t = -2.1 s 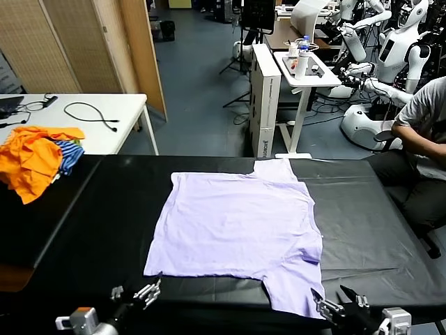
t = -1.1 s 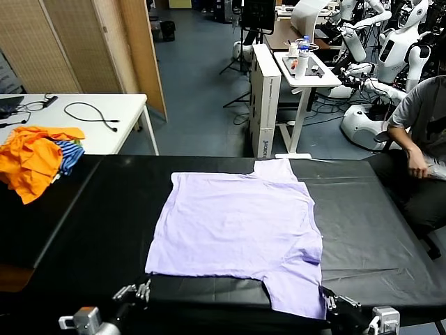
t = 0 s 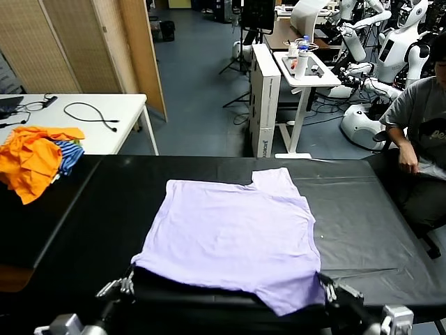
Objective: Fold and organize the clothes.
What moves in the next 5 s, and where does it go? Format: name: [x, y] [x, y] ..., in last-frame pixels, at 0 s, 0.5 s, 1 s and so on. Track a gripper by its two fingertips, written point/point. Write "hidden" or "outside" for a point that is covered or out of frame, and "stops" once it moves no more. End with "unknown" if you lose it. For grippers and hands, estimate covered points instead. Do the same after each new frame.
lavender T-shirt: [237, 238] [236, 223] [237, 221] [236, 219] [236, 219] [233, 225] [231, 232] [229, 240] [227, 245] stops
robot's left gripper: [139, 261]/[141, 260] [147, 237]/[149, 237] [150, 229]/[152, 229] [144, 230]/[157, 230] [135, 242]/[163, 243] [141, 246]/[158, 246] [143, 252]/[146, 252] [130, 271]/[133, 272] [110, 276]/[138, 277] [115, 229]/[145, 230] [132, 200]/[157, 200]
robot's right gripper: [312, 250]/[309, 250] [308, 231]/[306, 231] [301, 221]/[298, 221] [313, 227]/[295, 230] [322, 247]/[295, 254] [308, 259]/[304, 260] [311, 266]/[308, 267] [309, 292]/[306, 293] [325, 292]/[294, 302] [328, 223]/[299, 230] [313, 193]/[287, 198]

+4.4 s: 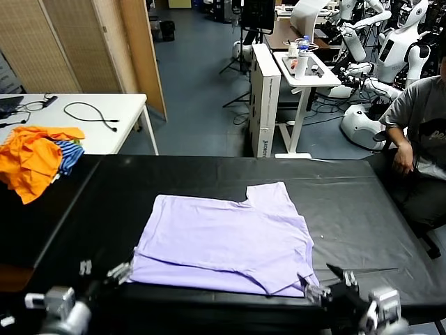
lavender T-shirt: [227, 245] [227, 245] [227, 245] [227, 245] [227, 245] [228, 244] [229, 241] [227, 247] [225, 253] [224, 261] [222, 265]
robot's left gripper: [110, 239]/[142, 241] [131, 204]/[157, 204] [137, 192]/[160, 191] [146, 191]/[168, 190] [155, 194]/[170, 193] [162, 194]/[164, 194] [160, 190]/[162, 190] [151, 195]/[153, 195] [145, 218]/[147, 219] [145, 235]/[147, 235] [124, 252]/[143, 253]
robot's right gripper: [325, 236]/[296, 244] [317, 196]/[291, 201] [305, 191]/[281, 195] [302, 196]/[279, 199] [296, 198]/[278, 201] [286, 195]/[284, 196] [291, 187]/[289, 187] [303, 209]/[300, 210] [305, 240]/[303, 241] [304, 267]/[301, 268] [312, 259]/[288, 268]

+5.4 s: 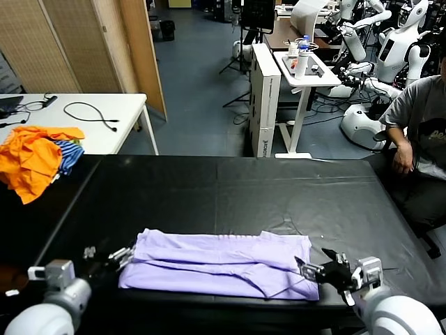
lavender T-shirt: [221, 265] [221, 265] [221, 265] [221, 262] [222, 261] [222, 261] [221, 261] [221, 261] [202, 259] [179, 257] [178, 256]
robot's left gripper: [112, 236]/[141, 236] [127, 225]/[153, 223] [136, 232]/[155, 231] [141, 233]/[144, 233] [136, 231]/[145, 231] [118, 240]/[146, 238] [124, 255]/[150, 252] [133, 259]/[153, 255] [129, 252]/[132, 252] [83, 235]/[87, 236] [132, 244]/[136, 244]
robot's right gripper: [319, 241]/[291, 246] [323, 234]/[295, 233] [317, 239]/[293, 238] [306, 234]/[303, 234] [312, 229]/[295, 229] [322, 233]/[294, 235] [321, 237]/[294, 239] [320, 235]/[293, 237] [321, 235]/[293, 237] [319, 236]/[291, 238] [322, 239]/[294, 241]

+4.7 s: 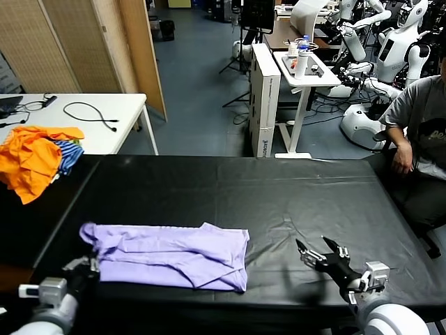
lavender T-shirt: [171, 256] [183, 256] [194, 256] [204, 255] [208, 256] [210, 256] stops
robot's left gripper: [100, 246]/[104, 247] [156, 238]/[159, 238] [205, 243]/[208, 244] [224, 247]/[227, 247] [229, 245]/[232, 245] [231, 247]/[254, 248] [183, 222]/[209, 222] [141, 219]/[169, 221] [129, 224]/[157, 226] [139, 234]/[165, 234] [154, 243]/[177, 241]
robot's right gripper: [320, 237]/[292, 239] [325, 241]/[297, 242] [332, 244]/[303, 244] [332, 245]/[303, 246] [330, 246]/[301, 247] [322, 242]/[294, 246] [284, 241]/[259, 247] [252, 243]/[227, 254] [247, 247]/[238, 251] [272, 235]/[245, 244] [289, 228]/[262, 234]

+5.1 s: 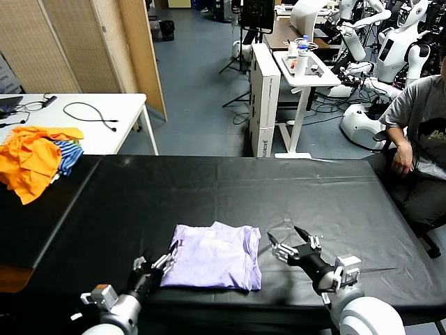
lavender T-shirt: [213, 257] [213, 257] [213, 257] [202, 254] [172, 245] [142, 236] [136, 234] [165, 244] [194, 253] [193, 253] [208, 248]
robot's left gripper: [157, 245]/[180, 241] [165, 248]/[187, 244] [174, 248]/[184, 245] [169, 243]/[171, 243] [109, 224]/[112, 224] [66, 205]/[70, 205] [170, 222]/[173, 222] [227, 242]/[237, 243] [197, 227]/[224, 232] [175, 227]/[203, 230] [166, 227]/[194, 228]
robot's right gripper: [291, 227]/[263, 233] [292, 226]/[264, 232] [292, 226]/[264, 231] [294, 224]/[267, 229] [295, 226]/[268, 230] [293, 230]/[267, 234] [301, 232]/[274, 237] [292, 239]/[267, 243] [263, 254]/[240, 256] [242, 260]/[225, 261] [245, 247]/[243, 247]

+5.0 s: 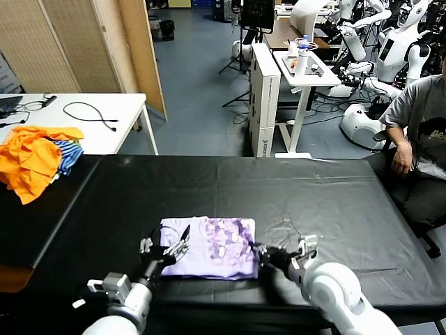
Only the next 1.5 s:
lavender T-shirt: [208, 248] [212, 246] [215, 245] [217, 244]
robot's left gripper: [166, 227]/[194, 228] [155, 225]/[183, 226] [142, 225]/[171, 225] [135, 244]/[165, 244]
robot's right gripper: [245, 247]/[243, 247] [260, 232]/[254, 234] [285, 238]/[259, 244] [310, 238]/[279, 244]

